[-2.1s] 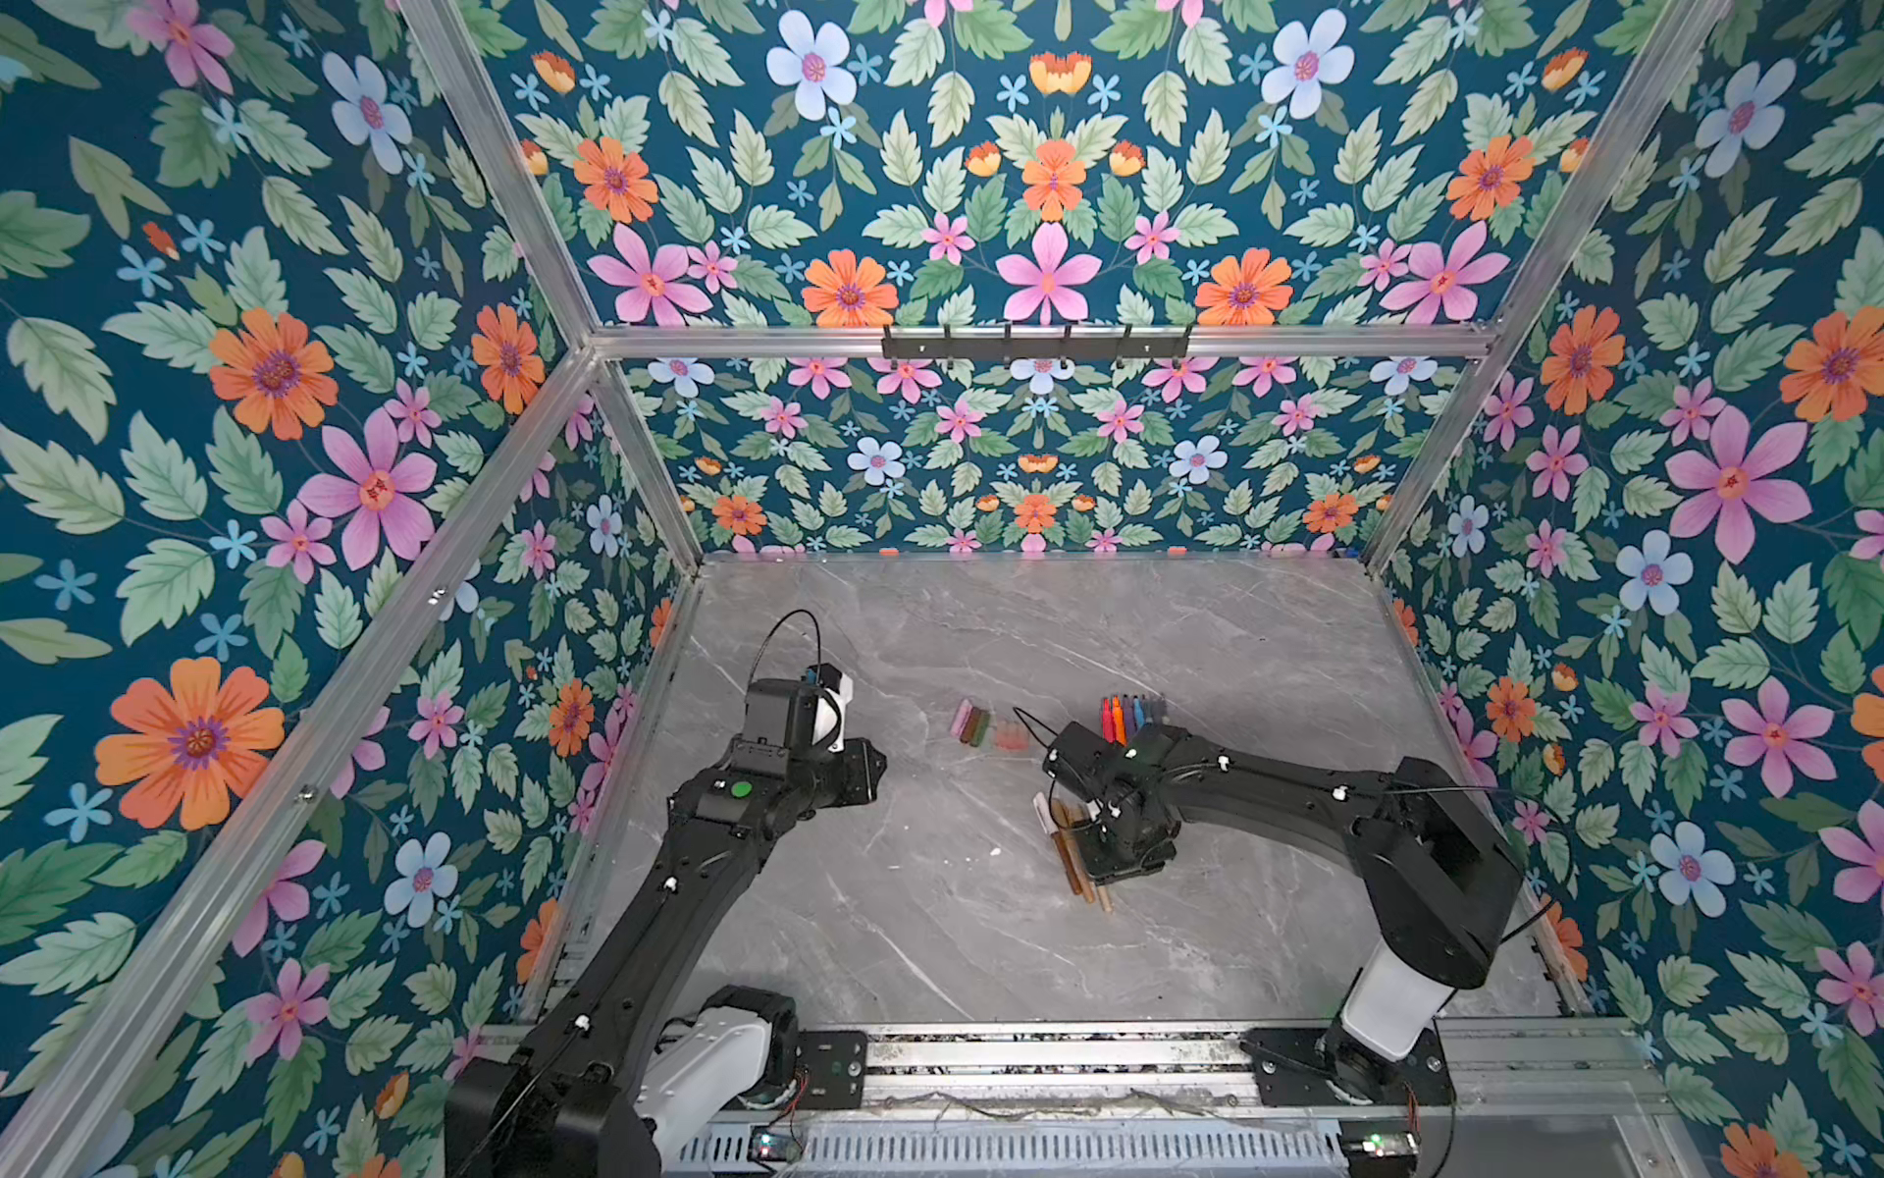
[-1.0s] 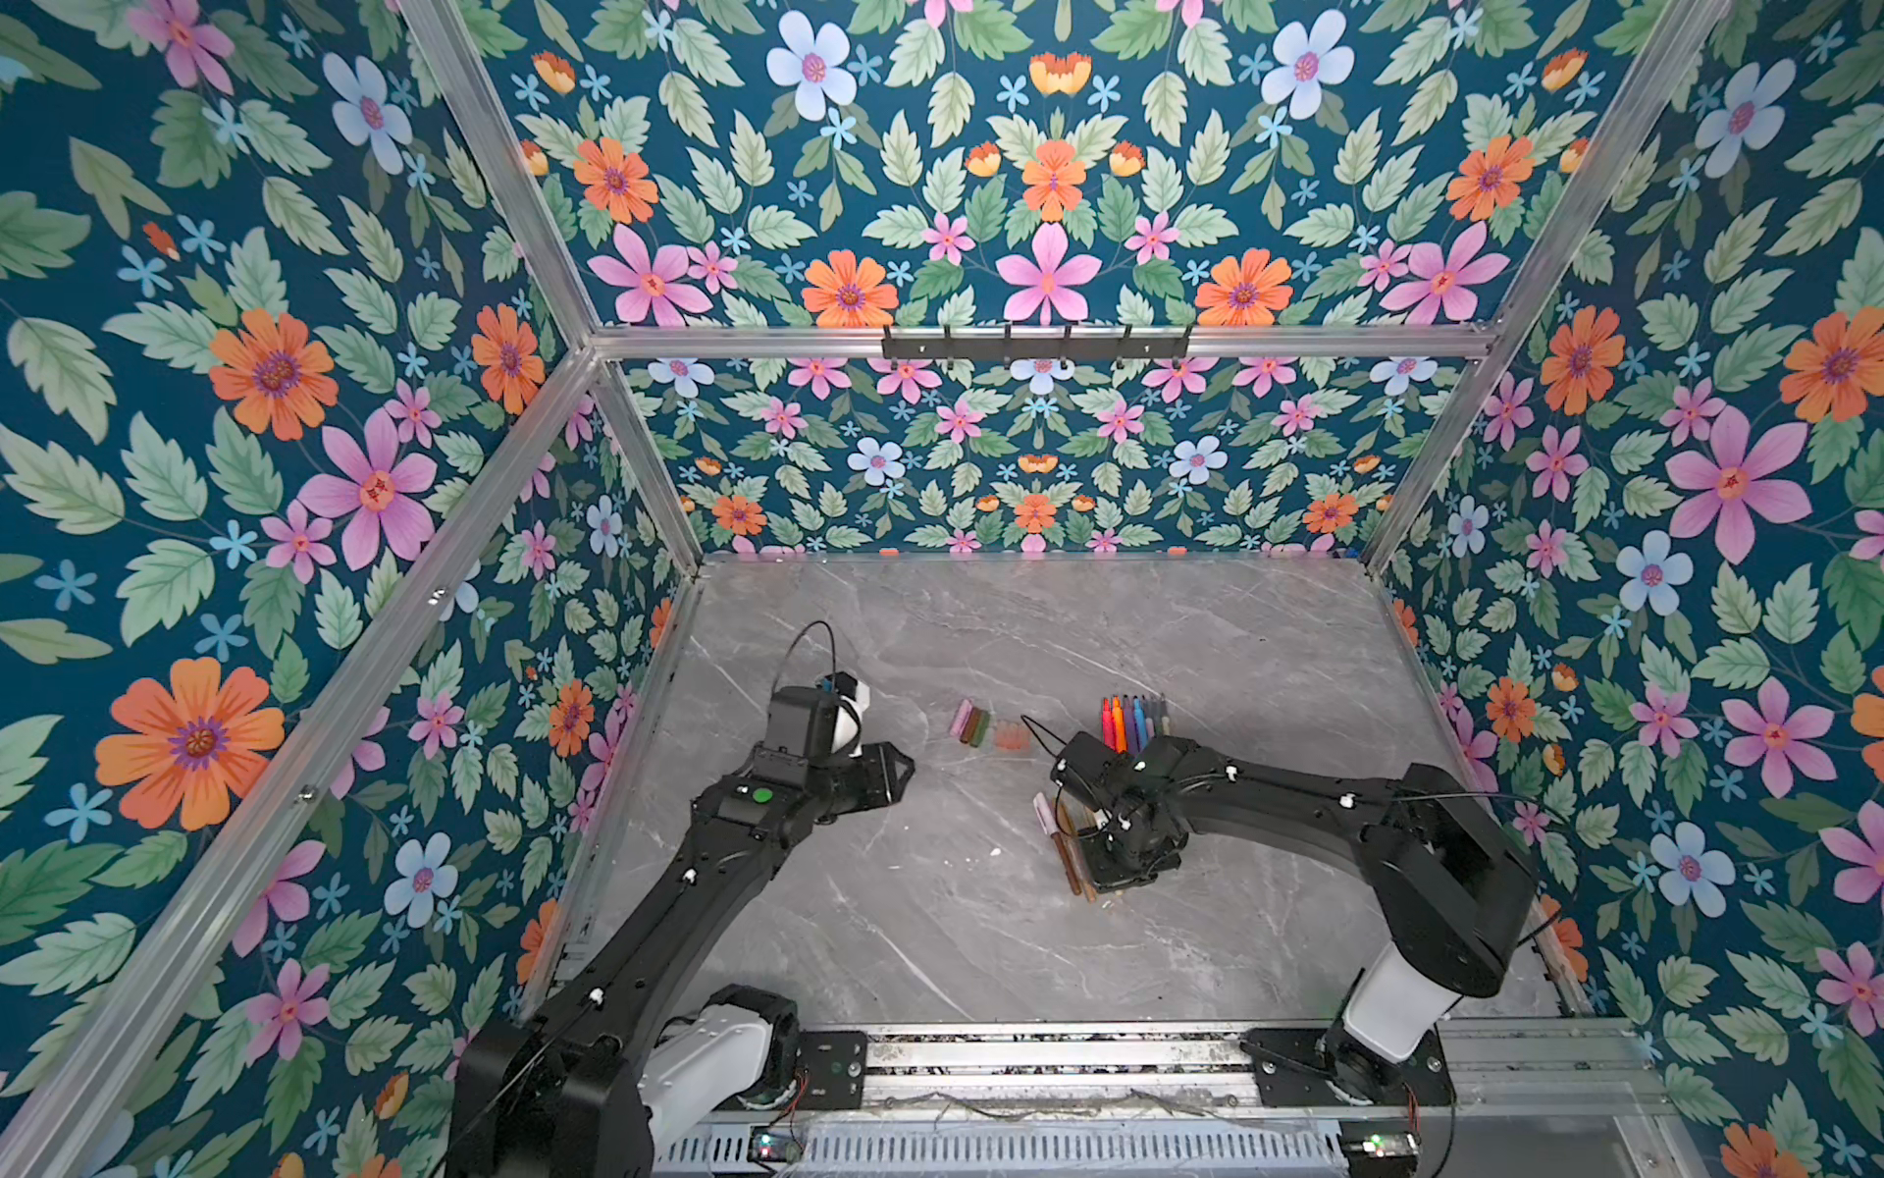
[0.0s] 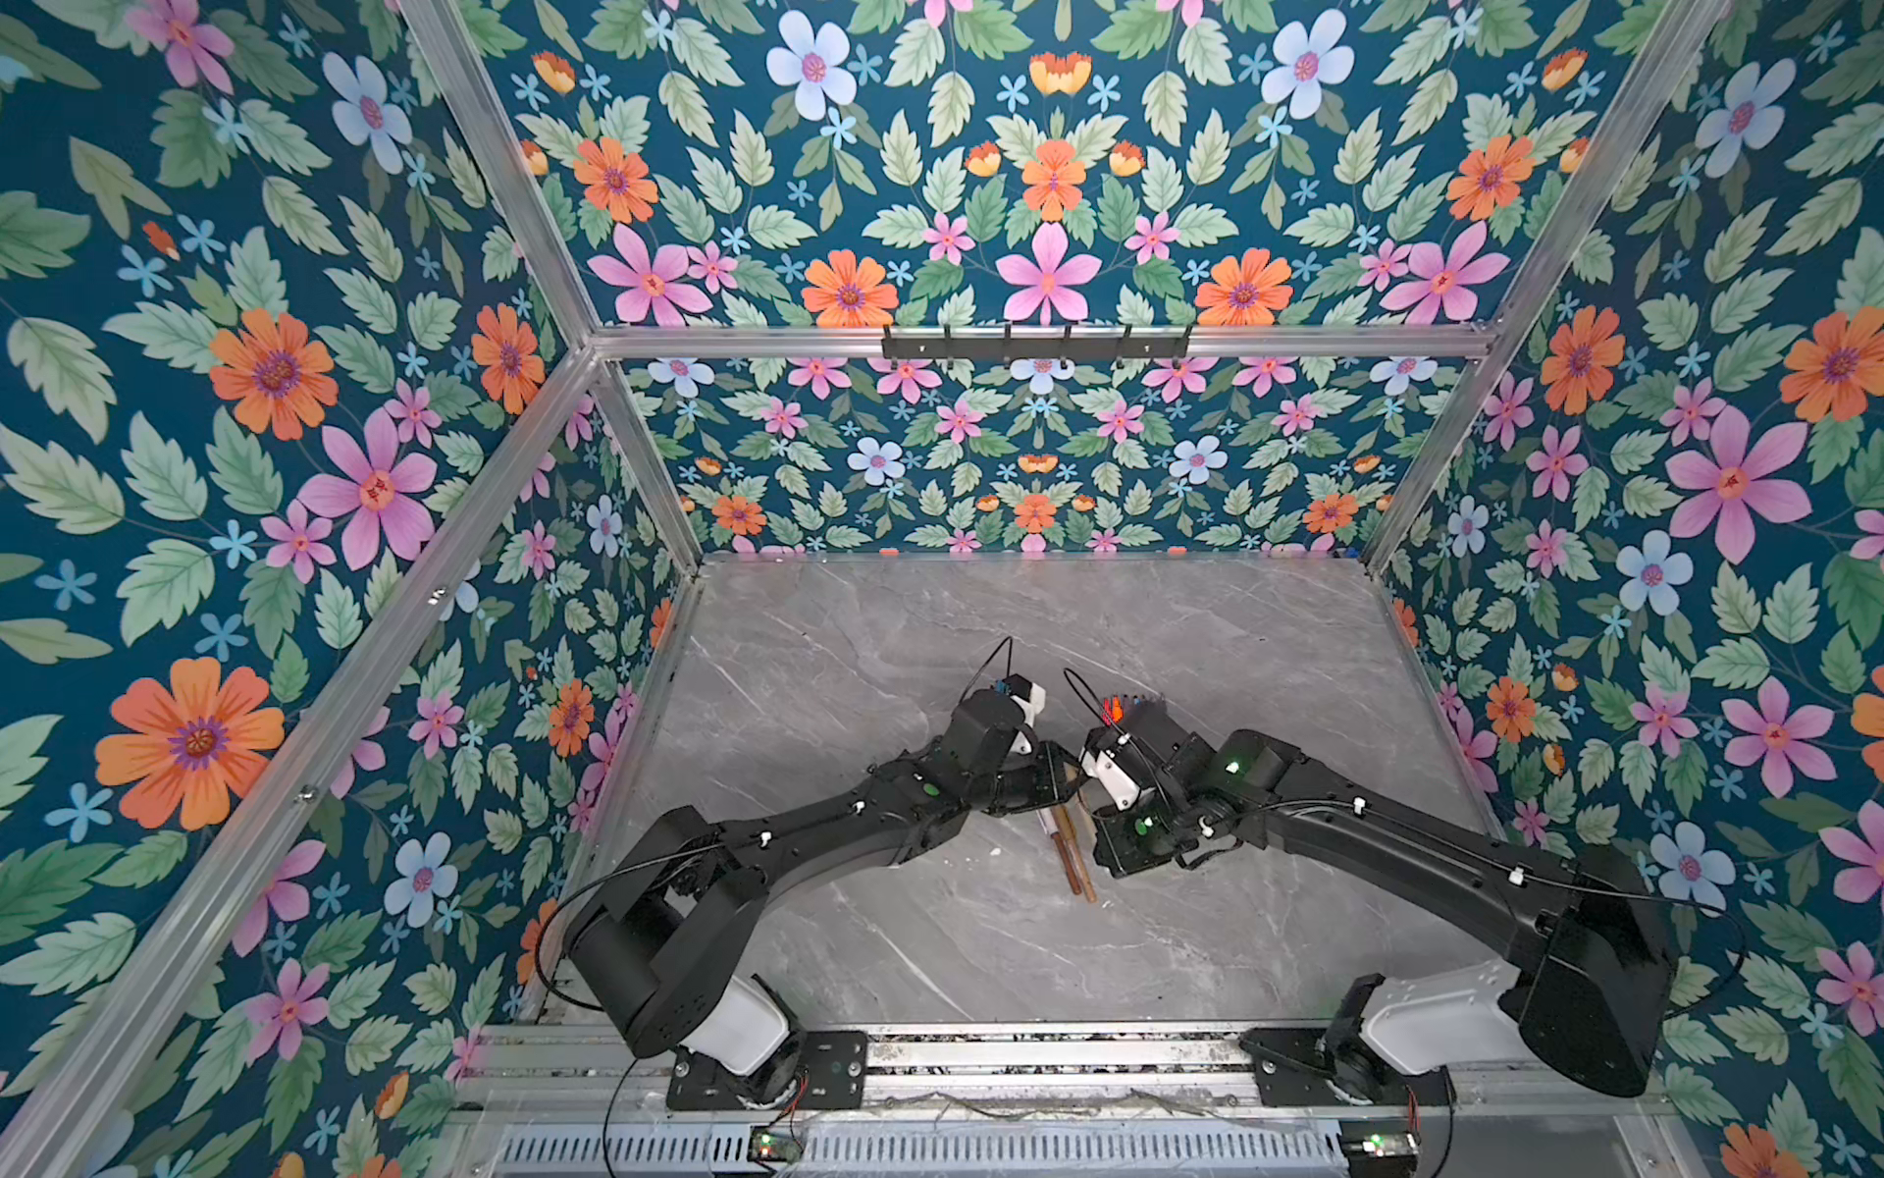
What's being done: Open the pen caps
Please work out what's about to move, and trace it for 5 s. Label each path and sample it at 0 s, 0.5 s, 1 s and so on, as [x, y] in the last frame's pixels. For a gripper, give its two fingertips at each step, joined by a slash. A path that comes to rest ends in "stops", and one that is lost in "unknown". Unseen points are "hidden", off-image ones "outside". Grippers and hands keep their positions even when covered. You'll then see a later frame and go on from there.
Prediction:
beige pen: [1092, 825] [1086, 822] [1095, 821] [1104, 810] [1097, 793] [1115, 830] [1141, 842] [1171, 839] stops
beige pen cap: [1074, 789] [1074, 786] [1084, 784] [1092, 774] [1082, 755] [1030, 650] [1016, 648] hidden [933, 716] stops
robot's left gripper: [1077, 775]/[1089, 771] [1084, 768]/[1089, 766] [1091, 765]/[1096, 763] [1099, 755]/[1103, 753] [1092, 746]/[1096, 743] [1041, 632]/[1045, 629] [1004, 623]/[1009, 621] [930, 681]/[936, 680] [935, 705]/[940, 705] [948, 709]/[953, 709] [943, 709]/[959, 708]
robot's right gripper: [1099, 857]/[1103, 855] [1093, 850]/[1111, 844] [1102, 821]/[1115, 819] [1100, 822]/[1114, 820] [1097, 819]/[1100, 819] [1110, 847]/[1113, 847] [1138, 862]/[1142, 862] [1167, 859]/[1170, 860] stops

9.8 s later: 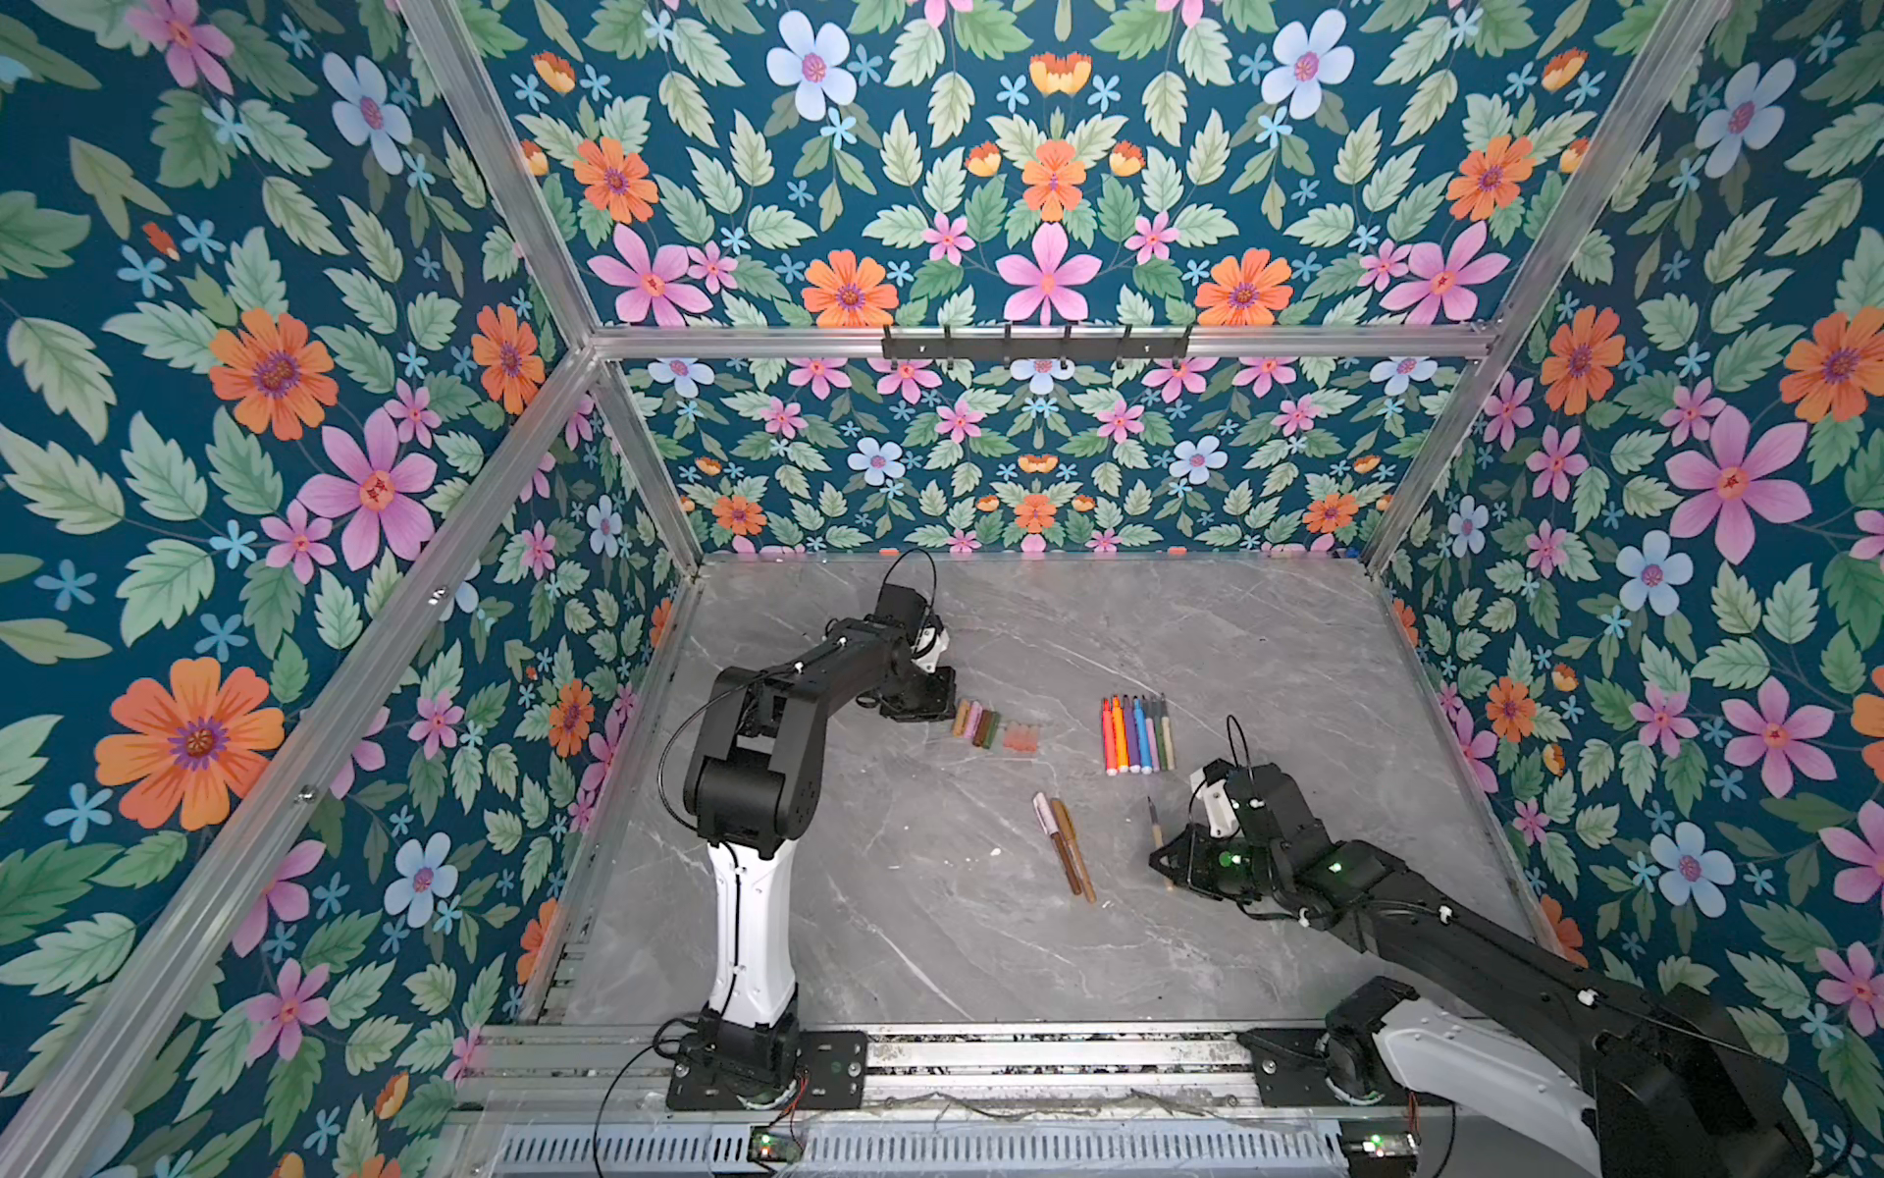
beige pen: [1157, 839] [1179, 806] [1209, 745] [1199, 727] [1191, 727] [1189, 727] stops
robot's left gripper: [945, 716]/[954, 716] [937, 712]/[945, 711] [922, 666]/[932, 666] stops
robot's right gripper: [1153, 861]/[1155, 862] [1156, 850]/[1159, 851] [1214, 740]/[1216, 741] [1195, 745]/[1198, 746] stops

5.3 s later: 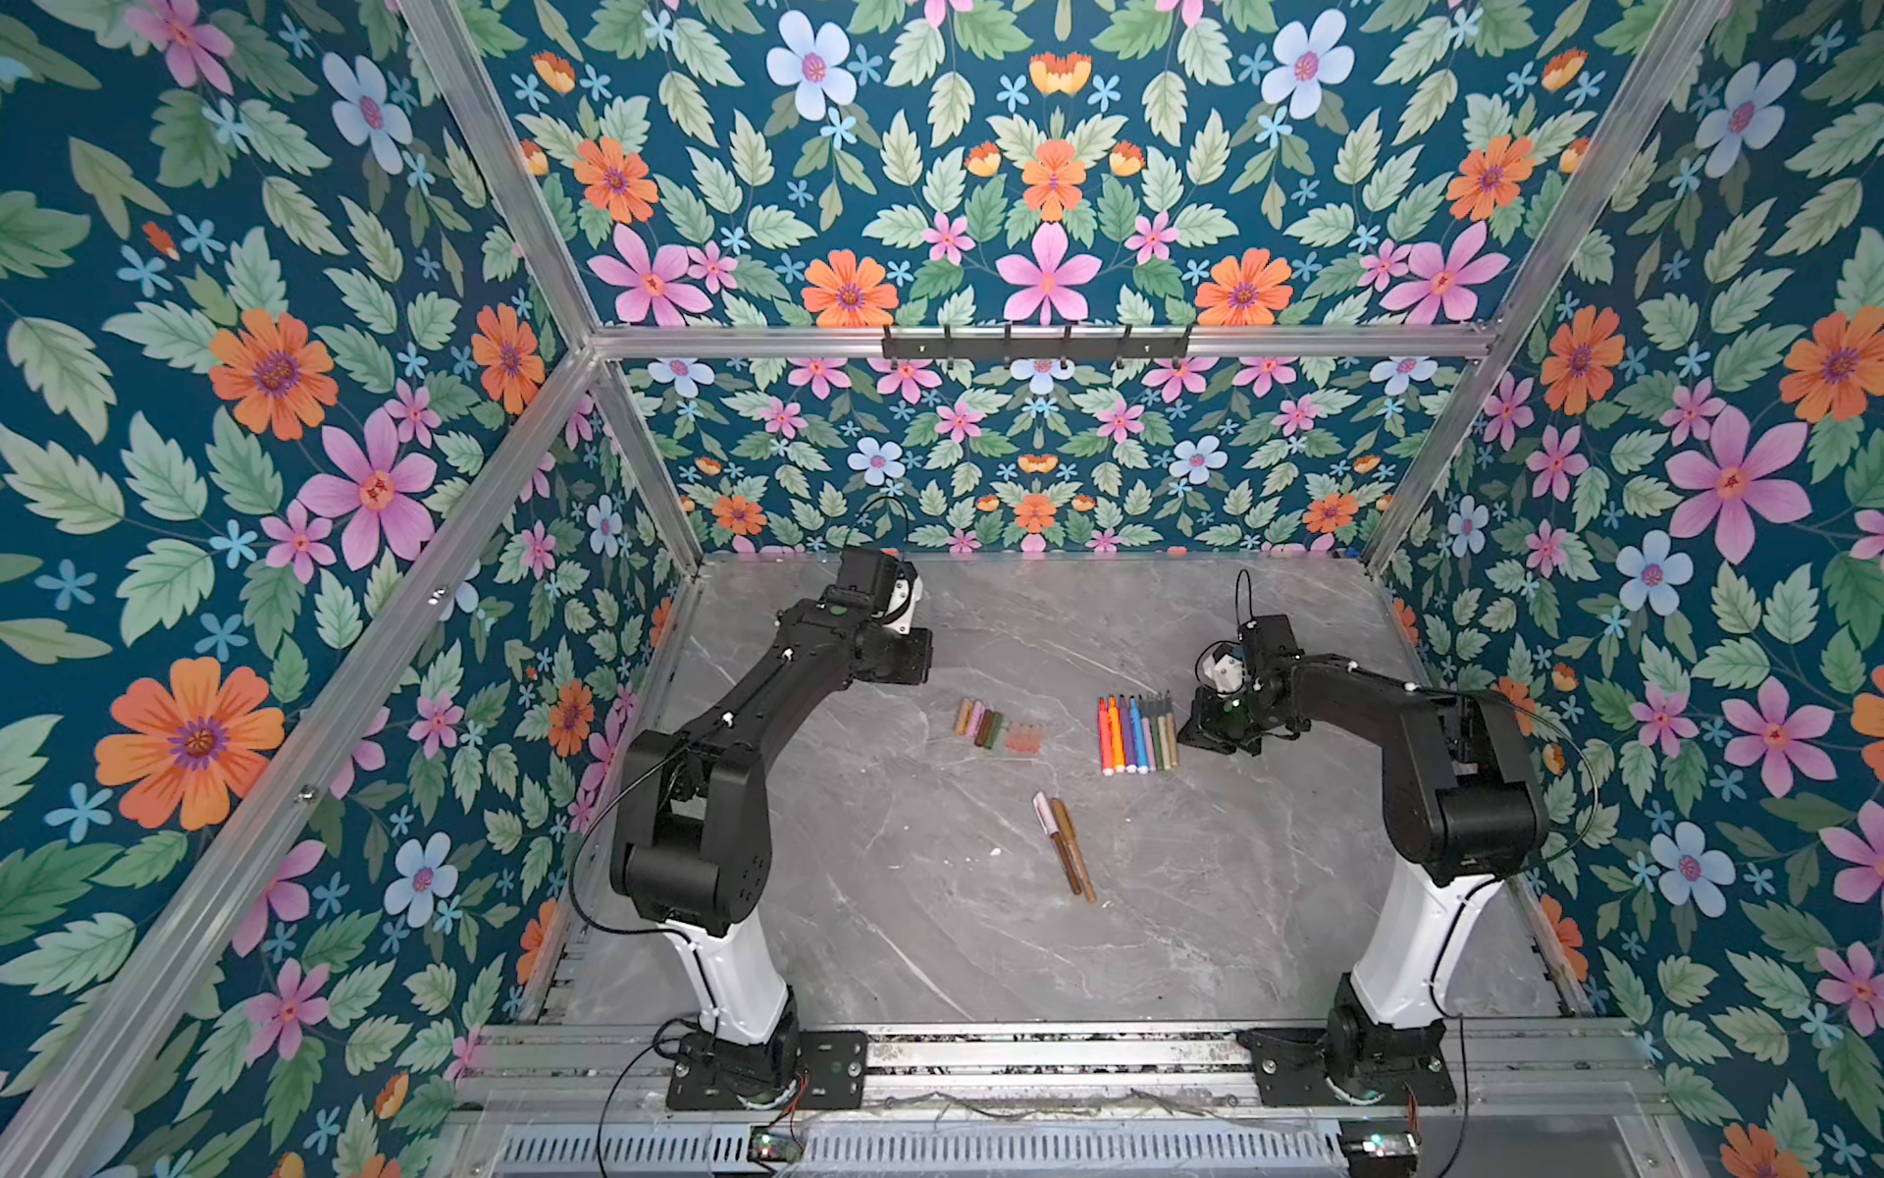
ochre pen: [1077, 851] [1077, 851] [1077, 851] [1077, 851] [1077, 851] [1077, 851] [1077, 851] [1079, 845] [1083, 815] [1083, 787] [1083, 775]
ochre pen cap: [1063, 816] [1063, 816] [1063, 816] [1063, 816] [1063, 816] [1063, 816] [1063, 816] [1062, 810] [1071, 779] [1071, 748] [1072, 734]
robot's left gripper: [917, 665]/[928, 665] [917, 665]/[928, 666] [917, 666]/[928, 666] [917, 666]/[929, 666] [919, 664]/[930, 665] [920, 665]/[932, 665] [920, 665]/[932, 666] [927, 653]/[943, 654] [961, 670]/[979, 663] [1041, 709]/[1060, 702] [1064, 718]/[1083, 711]
robot's right gripper: [1182, 738]/[1186, 739] [1186, 741]/[1186, 741] [1181, 739]/[1187, 742] [1195, 755]/[1200, 758] [1093, 857]/[1103, 854] [1085, 891]/[1096, 890] [1087, 891]/[1099, 889] [1091, 887]/[1099, 885] [1100, 847]/[1102, 847] [1095, 835]/[1096, 835] [1089, 815]/[1091, 815]

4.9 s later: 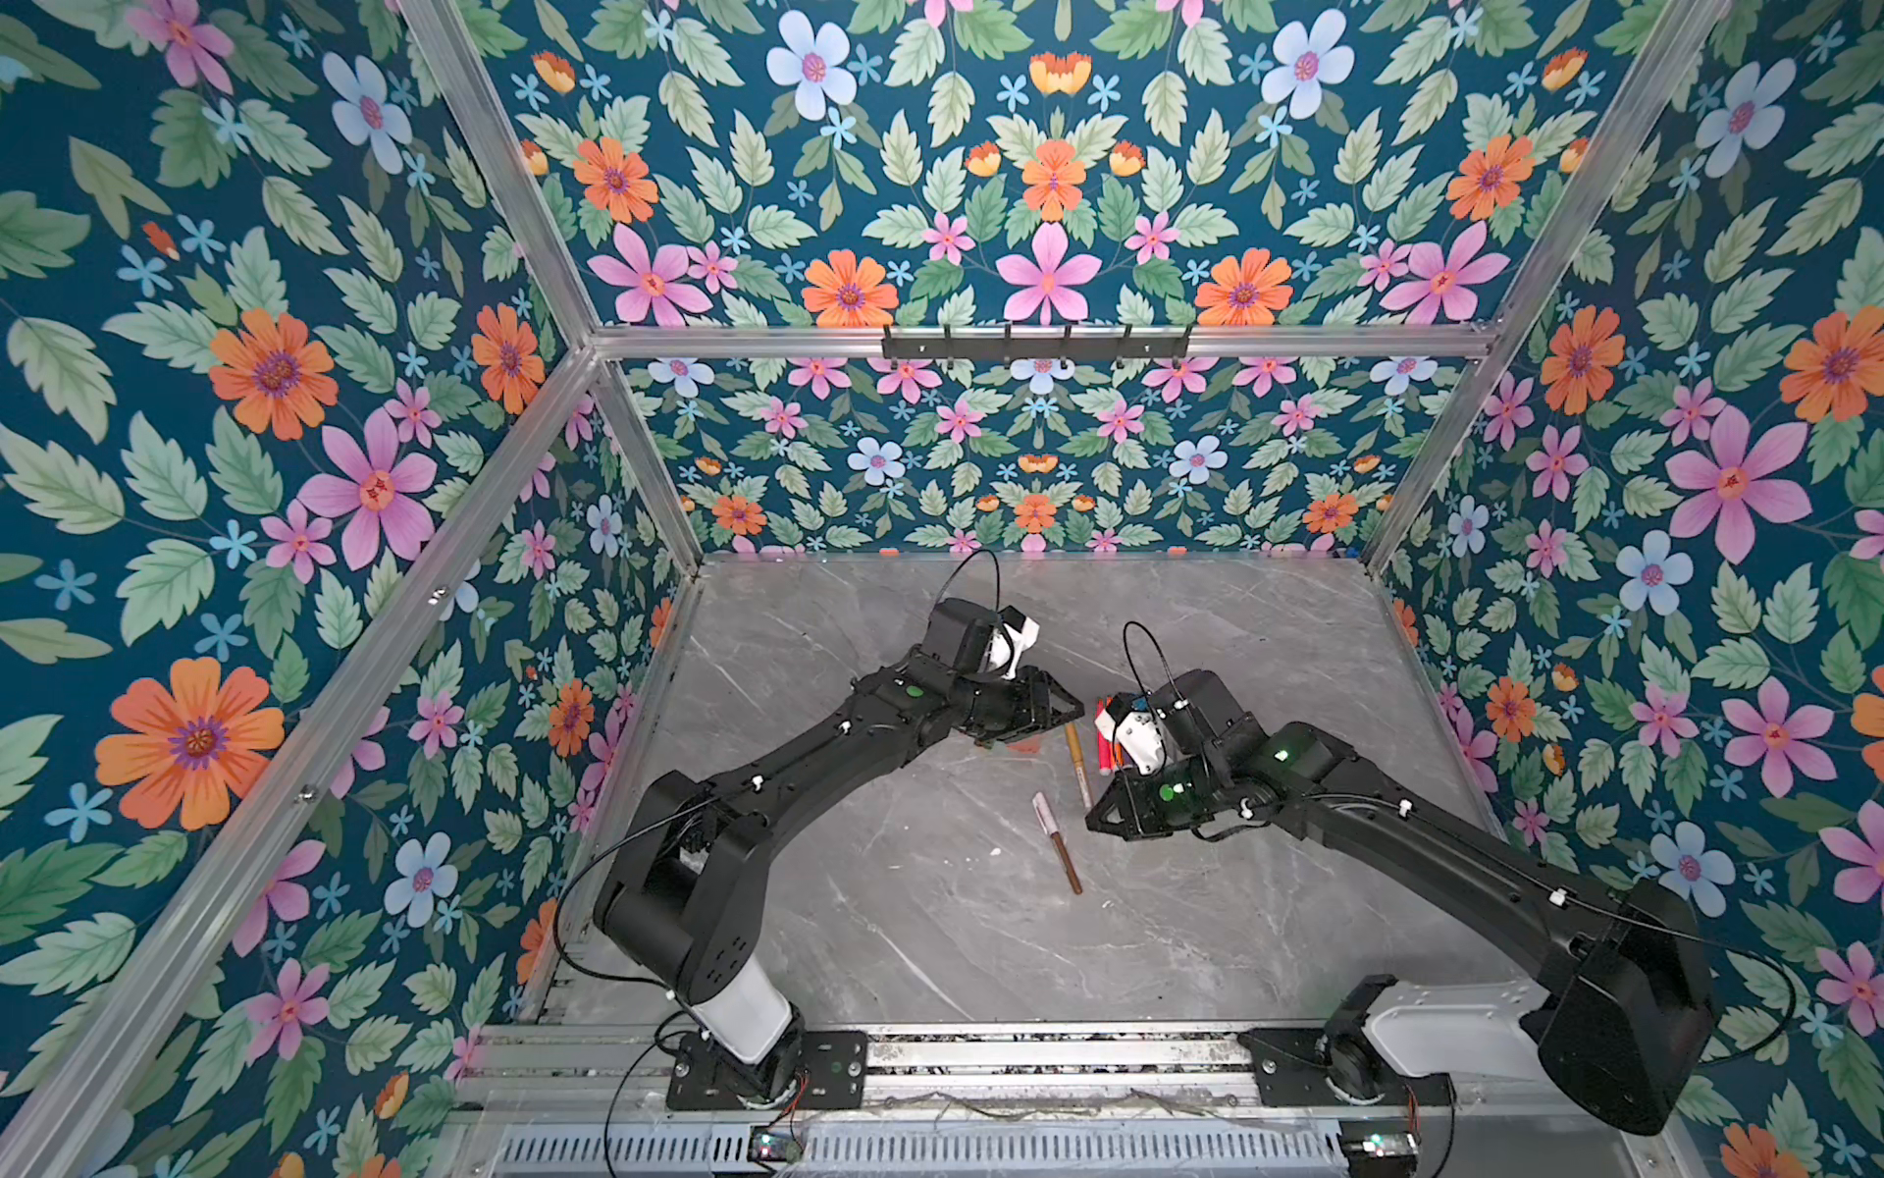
ochre pen: [1083, 777] [1083, 766] [1081, 756] [1084, 760] [1093, 808] [1105, 843] [1119, 855] stops
ochre pen cap: [1071, 736] [1075, 726] [1077, 719] [1075, 714] [1052, 678] [1039, 657] hidden [929, 719] [939, 719] stops
robot's left gripper: [1063, 716]/[1081, 709] [1077, 720]/[1091, 716] [1084, 713]/[1088, 712] [1085, 713]/[1089, 712] [1085, 702]/[1090, 701] [1052, 652]/[1056, 650] [951, 680]/[957, 679] [930, 711]/[935, 711] [941, 713]/[948, 713] [939, 712]/[963, 712] [942, 699]/[961, 696]
robot's right gripper: [1090, 822]/[1093, 821] [1087, 800]/[1089, 799] [1083, 788]/[1102, 787] [1072, 770]/[1085, 771] [1077, 769]/[1079, 769] [1102, 853]/[1105, 854] [1116, 875]/[1119, 875] stops

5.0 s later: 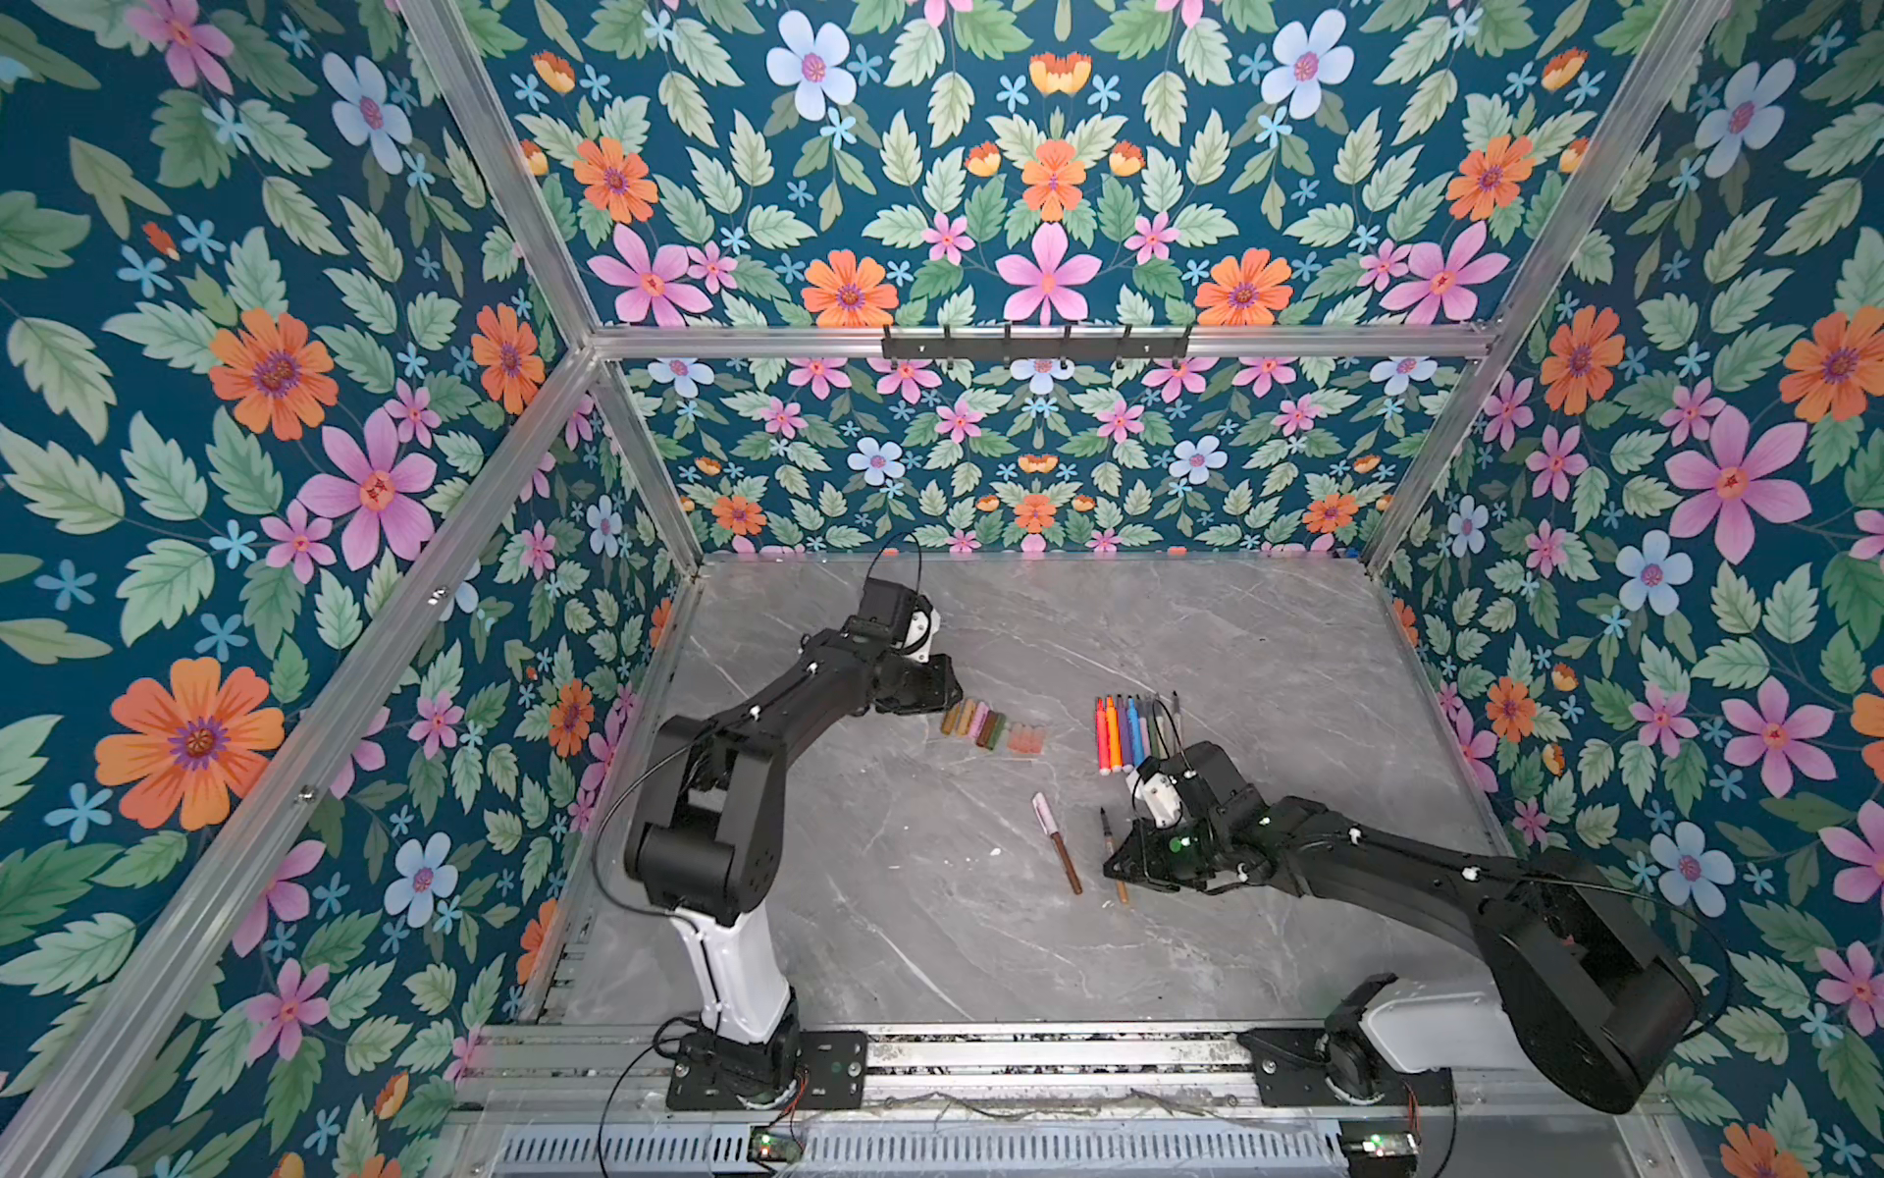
ochre pen: [1113, 857] [1122, 842] [1210, 754] [1237, 723] [1202, 730] [1192, 730] stops
robot's left gripper: [942, 699]/[961, 696] [920, 741]/[944, 741] [902, 764]/[924, 762] [901, 771]/[922, 769] [902, 788]/[922, 786] stops
robot's right gripper: [1107, 870]/[1110, 871] [1114, 855]/[1117, 856] [1219, 729]/[1222, 730] [1233, 727]/[1235, 729] [1198, 740]/[1200, 742] [1189, 729]/[1201, 741] [1196, 736]/[1202, 741] [1189, 734]/[1192, 737] [1189, 736]/[1191, 738] [1201, 748]/[1201, 748] [1081, 827]/[1094, 823]

